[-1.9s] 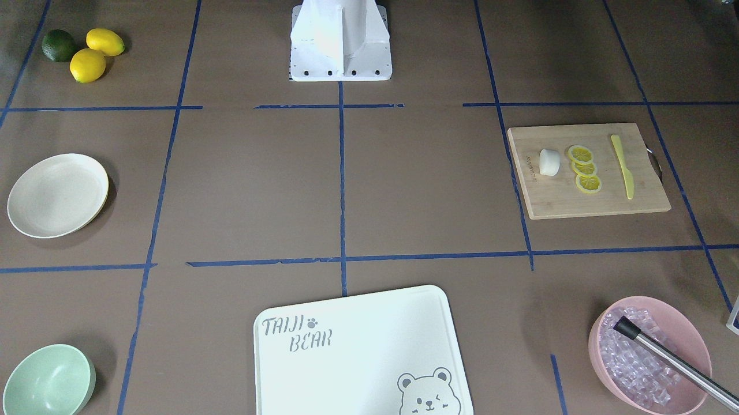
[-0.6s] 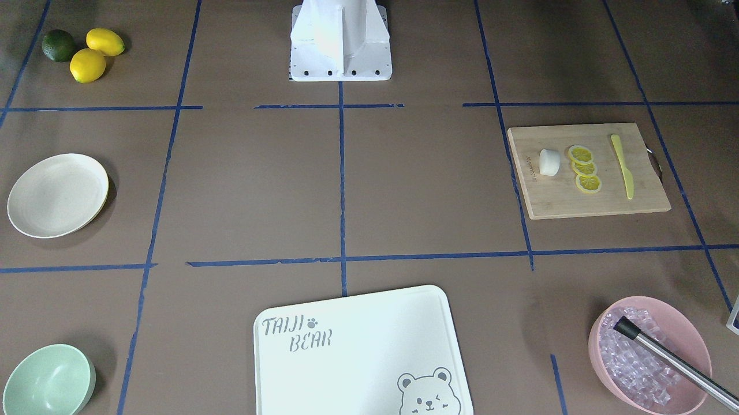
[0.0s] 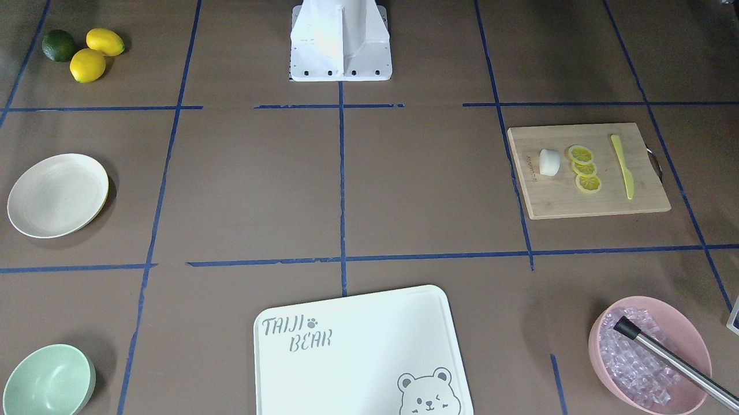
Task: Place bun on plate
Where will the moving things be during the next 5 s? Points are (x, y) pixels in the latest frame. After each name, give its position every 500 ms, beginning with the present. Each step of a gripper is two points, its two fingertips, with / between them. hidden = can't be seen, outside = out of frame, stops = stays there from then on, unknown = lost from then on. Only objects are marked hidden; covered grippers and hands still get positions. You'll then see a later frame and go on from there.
round white plate: (58, 196) (58, 196) (58, 196) (59, 196) (61, 197) (63, 198) (73, 201) (128, 204) (272, 206) (306, 205) (333, 204)
robot's right gripper: outside outside outside (19, 186)/outside (25, 192)/outside (19, 196)/(6, 196) (27, 199)/(25, 199) (100, 206)/(99, 206) (230, 198)/(229, 198) (287, 197)/(285, 197) (295, 195)/(294, 195)

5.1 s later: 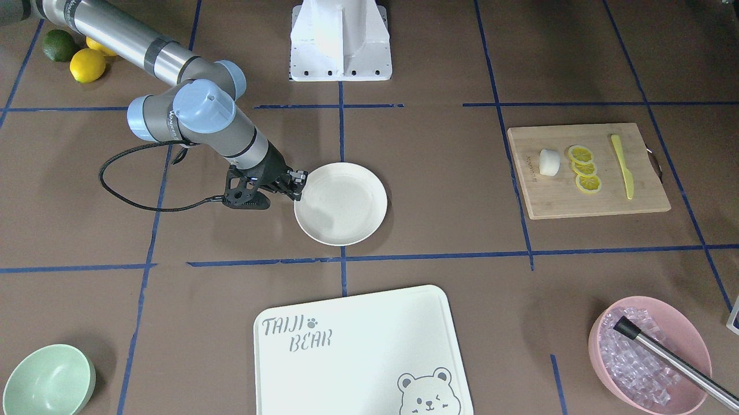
small white bun: (550, 163) (550, 163) (550, 163) (550, 163) (550, 163) (550, 163) (550, 163) (550, 163) (550, 163) (550, 164) (504, 166)
robot's left gripper: outside outside outside/(721, 123) (660, 150)/(622, 142) (593, 166)/(555, 159) (574, 165)/(536, 158) (568, 164)/(532, 156) (568, 165)/(533, 158) (564, 165)/(531, 159) (557, 166)/(535, 162) (539, 166)/(531, 164)
robot's right gripper: (297, 195)/(294, 195) (306, 194)/(281, 194) (232, 197)/(196, 194) (117, 191)/(78, 193) (62, 188)/(17, 194) (58, 188)/(12, 194) stops

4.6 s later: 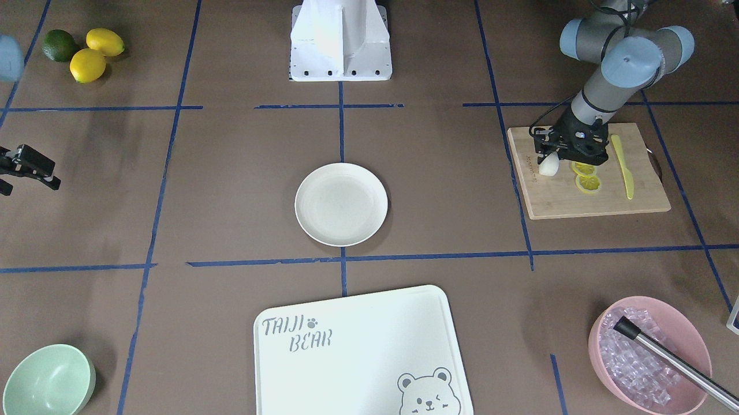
small white bun: (550, 164) (495, 166) (441, 168) (386, 179) (337, 197) stops
robot's left gripper: (556, 166)/(536, 162) (532, 167)/(524, 166) (459, 172)/(450, 171) (368, 186)/(359, 185) (343, 198)/(333, 198) (345, 201)/(334, 201) (347, 203)/(333, 204) (353, 200)/(318, 200) (376, 188)/(334, 188) (467, 168)/(421, 162) (639, 167)/(589, 155)
robot's right gripper: (56, 186)/(11, 192) (56, 186)/(11, 192) (56, 186)/(10, 191) (55, 185)/(9, 190) (54, 183)/(9, 189) (54, 182)/(9, 188) (55, 182)/(9, 187) (55, 182)/(10, 187) (53, 181)/(8, 187) (38, 181)/outside outside

